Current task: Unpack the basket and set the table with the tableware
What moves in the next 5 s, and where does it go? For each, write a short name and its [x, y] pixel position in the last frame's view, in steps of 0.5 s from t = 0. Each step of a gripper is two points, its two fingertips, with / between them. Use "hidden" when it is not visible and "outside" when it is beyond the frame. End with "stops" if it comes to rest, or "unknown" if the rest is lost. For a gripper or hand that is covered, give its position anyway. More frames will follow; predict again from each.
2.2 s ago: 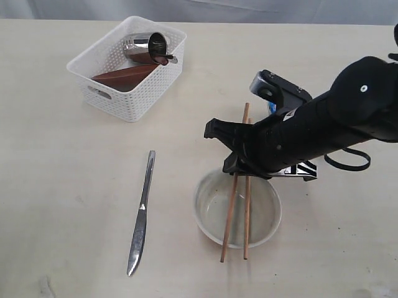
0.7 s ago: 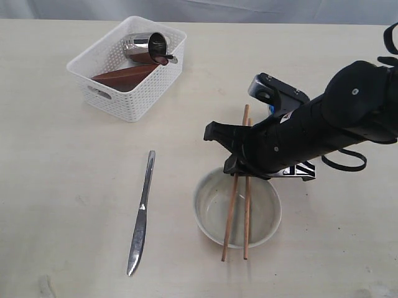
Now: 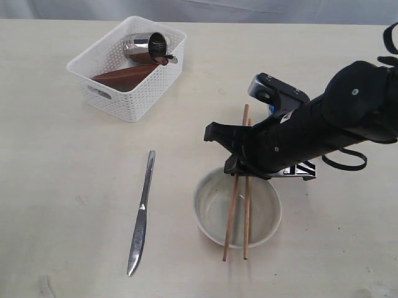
wooden chopstick: [236, 183] [229, 192] [239, 194] [237, 195] [237, 196] [237, 196] [236, 195] [231, 193] stops
wooden chopstick: [248, 189] [248, 189] [248, 189] [248, 188] [253, 189] [254, 190] [259, 186] [284, 161] [289, 156] stops
robot's right gripper: [230, 168]/[233, 169] [222, 177]/[225, 177] [232, 179]/[235, 180] [232, 178]/[235, 179] [232, 180]/[235, 181] [232, 180]/[235, 181] [229, 179]/[238, 181] [223, 178]/[244, 183] [243, 168]/[266, 171] [349, 198]/[372, 196] [312, 193]/[331, 189]

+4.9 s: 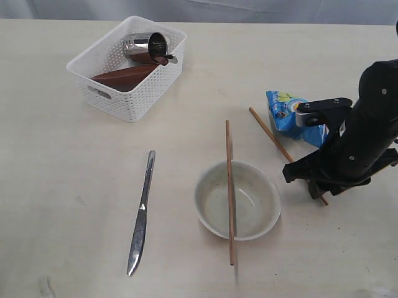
wooden chopstick: [229, 192] [229, 192] [229, 192] [229, 192] [229, 192] [230, 193] [230, 193] [235, 194] stops
wooden chopstick: [289, 156] [291, 156] [298, 154] [283, 154] [248, 182] [250, 189] [248, 189] stops
robot's right gripper: [314, 193]/[335, 190] [308, 189]/[327, 185] [314, 189]/[318, 189] [300, 188]/[303, 188] [252, 221]/[256, 221] [251, 233]/[255, 234] [248, 230]/[252, 230] stops

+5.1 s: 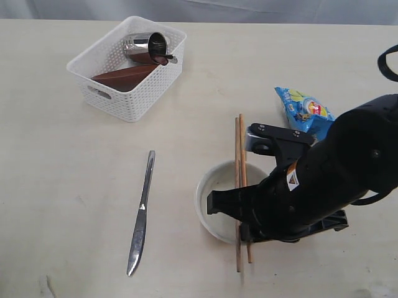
wooden chopstick: [238, 195] [232, 197] [224, 195] stops
robot's left gripper: outside outside outside outside [16, 13]/[16, 13] [75, 3]/[75, 3] outside [43, 23]/[47, 25] outside outside outside
robot's right gripper: [244, 232]/[255, 233] [239, 231]/[260, 234] [236, 224]/[263, 227] [244, 193]/[274, 193] [332, 70]/[366, 68] [397, 111]/outside [379, 58]/[380, 58] [293, 58]/[293, 58] [227, 52]/[227, 52] [193, 60]/[206, 51] [166, 62]/[178, 51]

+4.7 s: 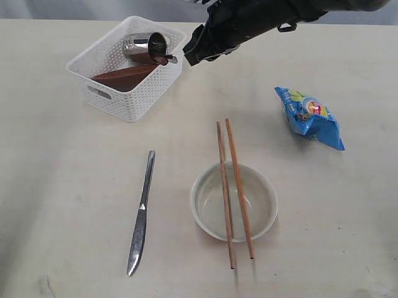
metal fork: [158, 55] [158, 55] [158, 54] [158, 53] [158, 49] [158, 44] [161, 40] [167, 31] [167, 37] [162, 76] [146, 112]
robot's left gripper: outside outside outside outside outside outside outside outside outside outside [38, 94]/[38, 94]
robot's right gripper: [185, 55]/[198, 45] [168, 62]/[179, 51] [174, 59]/[185, 48] [174, 61]/[180, 54] [176, 56]/[177, 55] [179, 53]/[180, 52] [180, 41]/[182, 40] [189, 29]/[190, 28] [196, 15]/[198, 14] [182, 82]/[183, 80] [168, 109]/[170, 107]

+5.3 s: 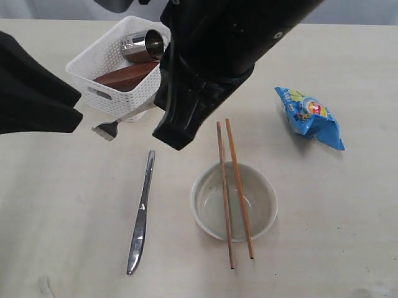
metal fork: [129, 115] [129, 115] [122, 119] [120, 120] [120, 126] [122, 123] [109, 80] [90, 69] [87, 67] [89, 66] [89, 62]
robot's left gripper: [72, 102]/[73, 126] [92, 100]/[97, 140] [113, 101]/[117, 140] [131, 115]/[135, 151] [132, 132]/[133, 136] [134, 134]/[134, 135] [127, 80]/[128, 81] [92, 68]/[92, 68] [99, 60]/[100, 61] [99, 60]/[100, 60] [99, 56]/[100, 56]
robot's right gripper: [163, 103]/[164, 101] [162, 101]/[163, 99] [151, 104]/[153, 103] [152, 105]/[153, 103] [152, 110]/[154, 108] [161, 86]/[186, 57] outside outside outside outside outside

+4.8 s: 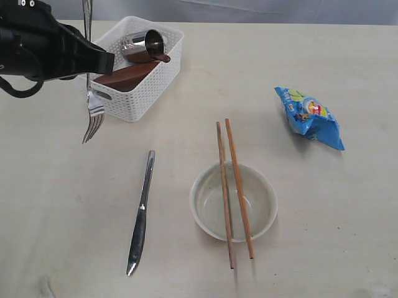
metal fork: [90, 65] [68, 43] [100, 57] [152, 65] [170, 52] [177, 44] [183, 38] [182, 37] [179, 36] [183, 37] [189, 40]
robot's left gripper: [99, 58]/[100, 58] [98, 48]/[99, 48] [124, 49]/[124, 49] [151, 31]/[151, 31] [158, 21]/[158, 21] [163, 12]/[164, 12] [166, 8]/[166, 8] [163, 10]/[171, 3] [154, 18]/outside [149, 23]/outside [149, 21]/outside
robot's right gripper: outside outside [345, 89]/[346, 89] [269, 84]/[270, 84] [201, 79]/[222, 59] [187, 81]/[215, 50] [201, 71]/[215, 56] [198, 67]/[207, 58] [199, 65]/[207, 58] [212, 62]/[213, 61] [245, 61]/[246, 60]

